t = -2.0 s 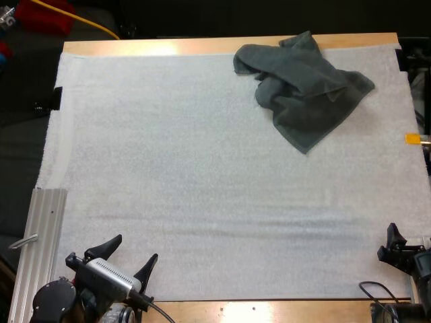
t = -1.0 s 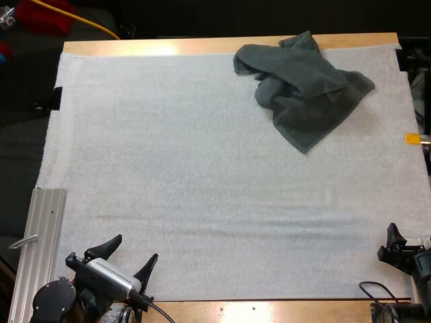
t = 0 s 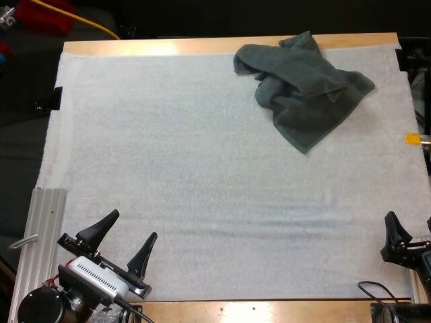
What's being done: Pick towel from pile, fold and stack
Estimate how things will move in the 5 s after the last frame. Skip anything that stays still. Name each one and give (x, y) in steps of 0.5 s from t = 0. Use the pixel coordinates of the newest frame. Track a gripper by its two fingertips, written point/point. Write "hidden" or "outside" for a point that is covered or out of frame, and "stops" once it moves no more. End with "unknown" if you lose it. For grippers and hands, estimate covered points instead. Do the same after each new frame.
robot's right gripper: (391, 218)/outside (388, 211)/outside (378, 194)/(419, 190) (369, 160)/(406, 158) (362, 130)/(397, 132) (350, 107)/(382, 113) (323, 93)/(351, 105) (319, 84)/(343, 100) (327, 67)/(345, 86) (319, 59)/(332, 75) (317, 70)/(317, 71)

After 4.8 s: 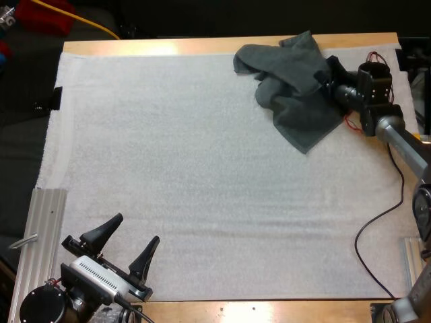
dark gray towel: (290, 70) (283, 69) (272, 109) (262, 149) (251, 180) (234, 181) (217, 182) (204, 182) stops
robot's left gripper: (123, 221)/(155, 240) (123, 221)/(155, 240) (123, 221)/(155, 240) (123, 221)/(155, 240) (126, 222)/(157, 242) (130, 230)/(160, 249) (140, 251)/(167, 267) (142, 254)/(168, 271) (144, 252)/(169, 268) stops
robot's right gripper: (322, 68)/(323, 70) (312, 63)/(313, 63) (295, 54)/(296, 54) (262, 103)/(262, 102) (242, 147)/(242, 146) (201, 160)/(219, 133) (189, 172)/(209, 142) (238, 179)/(265, 150) (262, 197)/(292, 176) (257, 212)/(286, 199) (245, 208)/(274, 204)

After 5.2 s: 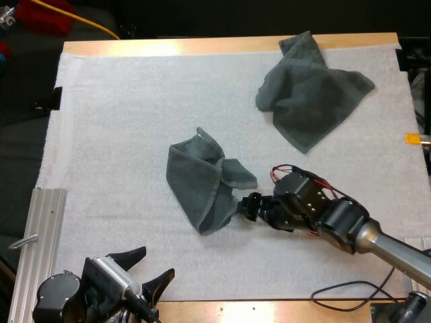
dark gray towel: (205, 182) (205, 182) (205, 182) (206, 181) (207, 181) (208, 180) (222, 187) (239, 194) (244, 197) stops
robot's left gripper: (147, 254)/(172, 271) (147, 254)/(172, 271) (147, 254)/(172, 271) (147, 254)/(172, 271) (147, 254)/(172, 271) (147, 254)/(172, 271) (147, 254)/(172, 271) (151, 250)/(175, 264) (171, 227)/(189, 245) (198, 208)/(218, 226) (222, 188)/(244, 207)
robot's right gripper: (238, 206)/(266, 204) (222, 202)/(247, 207) (217, 202)/(241, 208) (229, 200)/(237, 202) (234, 205)/(235, 206) (248, 204)/(248, 204) (288, 210)/(288, 209) (298, 228)/(298, 228) (302, 238)/(303, 238) stops

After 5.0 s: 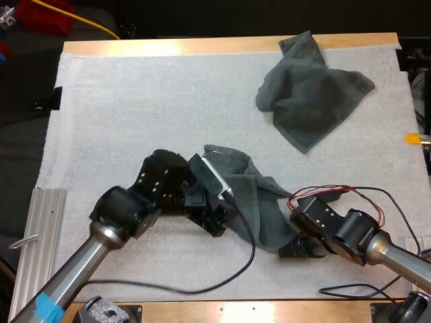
robot's left gripper: (222, 188)/(244, 207) (231, 180)/(253, 198) (242, 171)/(265, 191) (245, 174)/(268, 192) (255, 166)/(278, 184) (251, 167)/(273, 184) (253, 172)/(269, 185) (251, 179)/(258, 185) (252, 177)/(254, 179) (251, 170)/(266, 185) (255, 169)/(267, 183)

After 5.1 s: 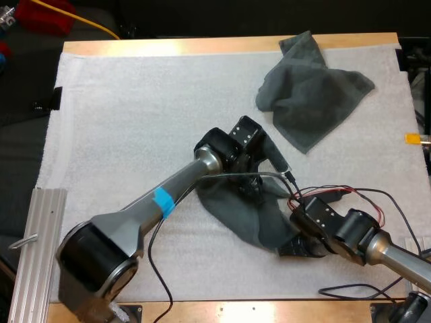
robot's left gripper: (254, 172)/(267, 186) (256, 178)/(266, 189) (254, 190)/(254, 190) (253, 180)/(253, 180) (231, 167)/(237, 171) (233, 166)/(249, 182) (239, 172)/(254, 188) (240, 178)/(254, 193) (246, 168)/(259, 185) (242, 179)/(255, 194) (248, 191)/(250, 194)

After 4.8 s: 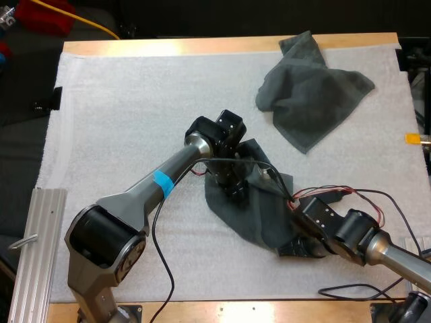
dark gray towel: (249, 200) (253, 204) (244, 196) (230, 187) (235, 207) (237, 242) (238, 252) (235, 236) (234, 217) (232, 201) (230, 193)
robot's left gripper: (247, 185)/(255, 194) (249, 189)/(249, 190) (236, 169)/(236, 169) (211, 156)/(211, 156) (194, 191)/(195, 191) (198, 237)/(198, 238) (206, 245)/(206, 246) (210, 218)/(210, 218) (215, 190)/(216, 190) (202, 161)/(202, 161) (201, 147)/(203, 148)
robot's right gripper: (302, 238)/(302, 238) (302, 238)/(302, 238) (297, 212)/(298, 212) (296, 167)/(296, 167) (322, 186)/(323, 185) (305, 226)/(306, 226) (300, 236)/(301, 236) (291, 196)/(292, 196) (287, 164)/(288, 163) (289, 150)/(290, 150) (281, 147)/(282, 146)

